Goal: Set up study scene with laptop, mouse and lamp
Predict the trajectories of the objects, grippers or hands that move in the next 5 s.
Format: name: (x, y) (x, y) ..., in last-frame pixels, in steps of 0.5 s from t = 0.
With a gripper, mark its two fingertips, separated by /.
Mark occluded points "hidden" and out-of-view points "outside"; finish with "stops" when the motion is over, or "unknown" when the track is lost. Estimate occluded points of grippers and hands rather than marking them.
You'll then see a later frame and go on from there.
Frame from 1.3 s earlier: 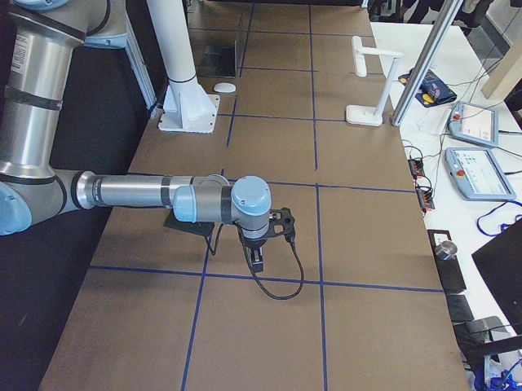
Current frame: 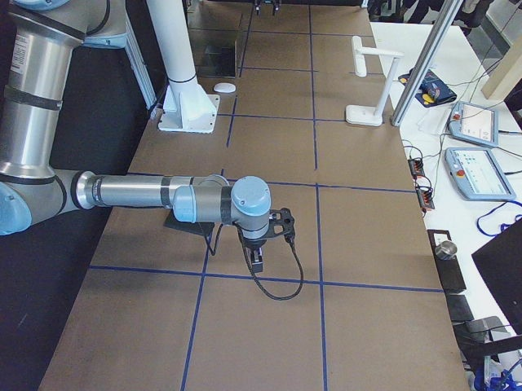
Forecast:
grey laptop: (223, 55) (223, 55) (223, 55) (223, 55) (224, 56) (231, 57) (247, 58) (267, 61) (285, 69) (300, 81) (311, 89)
robot's left gripper: (272, 20)/(258, 20) (254, 26)/(238, 23) (246, 33)/(231, 28) (243, 38)/(234, 36) (242, 38)/(241, 38) (250, 34)/(249, 33) (266, 31)/(265, 30) (285, 31)/(284, 31) (311, 41)/(310, 41) (328, 57)/(327, 58) (330, 68)/(329, 68)

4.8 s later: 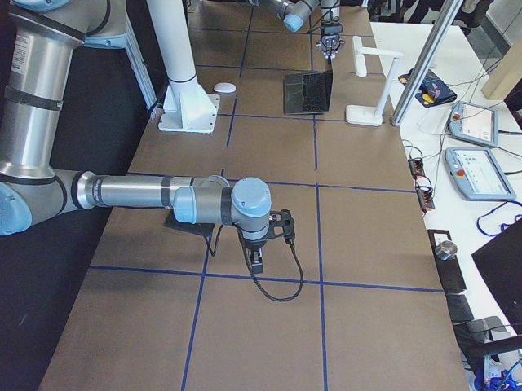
robot's left gripper: (330, 67)/(329, 67) (332, 68)/(328, 68) (339, 55)/(324, 57) (322, 39)/(307, 41) (295, 28)/(285, 31) (281, 21)/(275, 27) stops
robot's right gripper: (252, 240)/(256, 268) (252, 240)/(256, 268) (252, 240)/(256, 268) (253, 239)/(258, 267) (256, 226)/(259, 253) (251, 206)/(250, 231) (233, 204)/(229, 227) (222, 207)/(217, 229) (214, 218)/(208, 239) (209, 224)/(204, 244) (207, 225)/(205, 234)

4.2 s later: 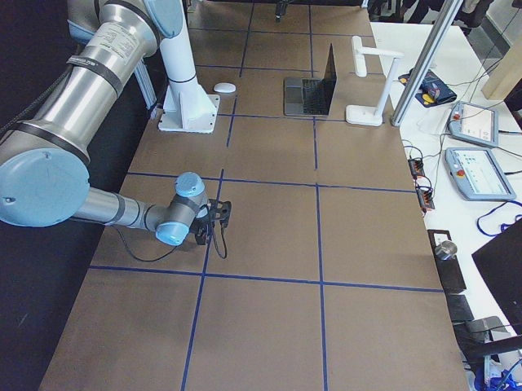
black mouse pad: (190, 221) (189, 219) (189, 217) (196, 206) (207, 191) (247, 160) (285, 138) (303, 130) (312, 126) stops
robot's right gripper: (212, 221)/(207, 243) (208, 225)/(204, 242) (207, 225)/(206, 229) (211, 210)/(211, 210) (231, 192)/(231, 192) (266, 167)/(266, 167) (303, 144)/(303, 144) (322, 135)/(322, 135) (325, 128)/(323, 130) (321, 126)/(318, 141) (310, 139)/(312, 155)

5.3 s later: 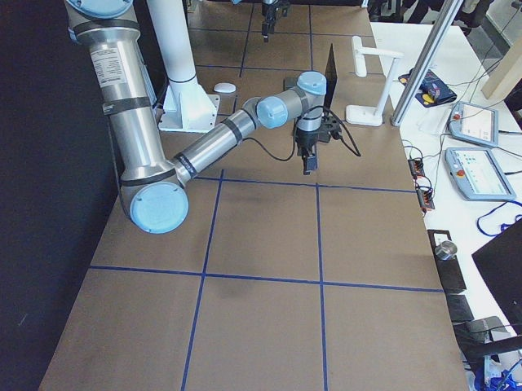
white computer mouse: (224, 88) (224, 88) (224, 88) (224, 88) (224, 88) (224, 88) (224, 88) (234, 85) (247, 87) (271, 100) (297, 113)
robot's left gripper: (272, 37)/(267, 45) (250, 53)/(246, 62) (232, 67)/(228, 76) (226, 80)/(223, 90) (225, 84)/(222, 94) (225, 86)/(222, 95) (225, 88)/(223, 95) (232, 86)/(230, 92) (247, 89)/(246, 95) (271, 102)/(270, 108) (299, 118)/(299, 125)
robot's right gripper: (300, 157)/(306, 174) (272, 196)/(281, 218) (246, 224)/(255, 249) (244, 225)/(253, 251) stops

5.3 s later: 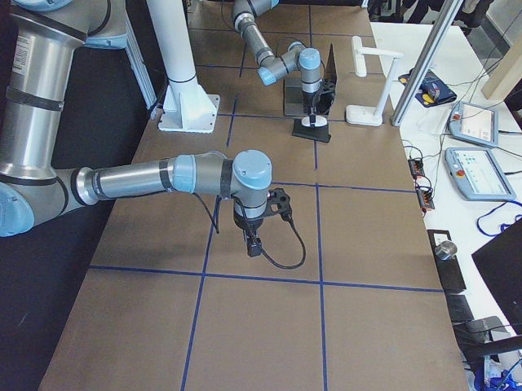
robot's left gripper: (311, 121)/(312, 129) (315, 122)/(315, 131) (315, 118)/(315, 129) (306, 107)/(306, 116) (291, 84)/(289, 91) (289, 52)/(283, 61) (296, 23)/(288, 31) (289, 4)/(283, 11) outside outside outside
robot's right gripper: (243, 226)/(251, 253) (243, 227)/(252, 253) (244, 227)/(252, 253) (244, 227)/(252, 253) (243, 227)/(251, 254) (241, 230)/(249, 257) (239, 235)/(245, 263) (238, 237)/(244, 265) stops

